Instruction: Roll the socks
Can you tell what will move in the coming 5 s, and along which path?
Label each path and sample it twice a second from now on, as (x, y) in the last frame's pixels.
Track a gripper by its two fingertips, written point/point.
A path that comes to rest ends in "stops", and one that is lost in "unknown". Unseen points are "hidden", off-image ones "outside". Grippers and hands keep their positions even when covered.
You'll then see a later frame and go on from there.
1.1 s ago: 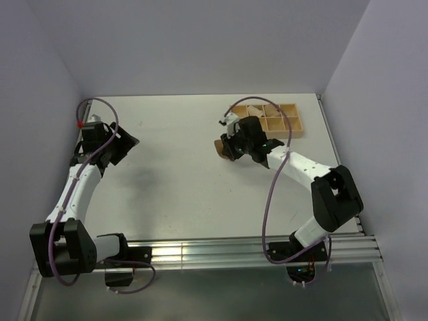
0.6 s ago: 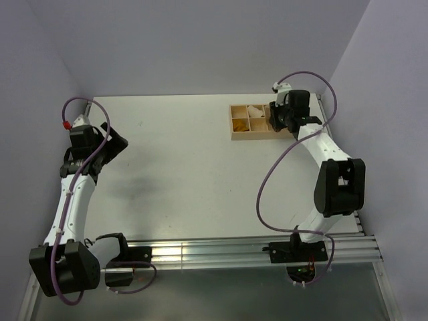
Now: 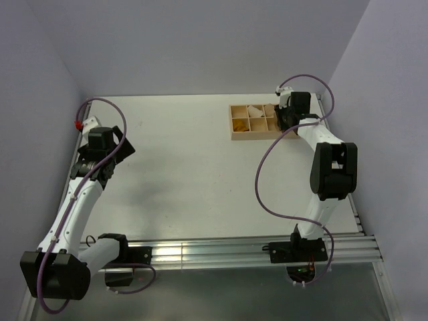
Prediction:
brown rolled sock: (280, 123) (274, 123) (272, 124) (273, 124) (272, 124) (272, 124) (272, 126) stops
robot's right gripper: (279, 124)/(283, 123) (272, 124)/(276, 123) (268, 124)/(271, 123) (269, 125)/(272, 124) (268, 127)/(272, 125) (268, 128)/(272, 126) (266, 130)/(273, 127) (266, 131)/(272, 128) (265, 131)/(274, 127) (266, 125)/(275, 122) (269, 129)/(276, 127)

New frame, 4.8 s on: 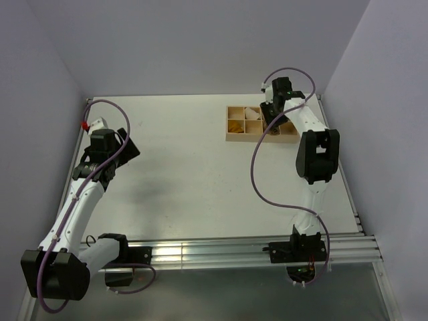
robot's left gripper: (113, 160)/(134, 148) (114, 160)/(134, 148) (113, 159)/(134, 148) (113, 159)/(134, 148) (113, 160)/(134, 148) (113, 160)/(134, 148) (114, 160)/(134, 148) (113, 159)/(134, 148) (110, 156)/(131, 144) (83, 138)/(107, 124) (34, 147)/(63, 130)
robot's right gripper: (268, 128)/(275, 126) (273, 127)/(273, 127) (272, 130)/(272, 130) (271, 131)/(271, 131) (266, 129)/(269, 128) (267, 128)/(267, 128) (267, 135)/(267, 135) (266, 135)/(268, 135) (266, 120)/(278, 119) (306, 98)/(335, 101) (358, 139)/(392, 151)

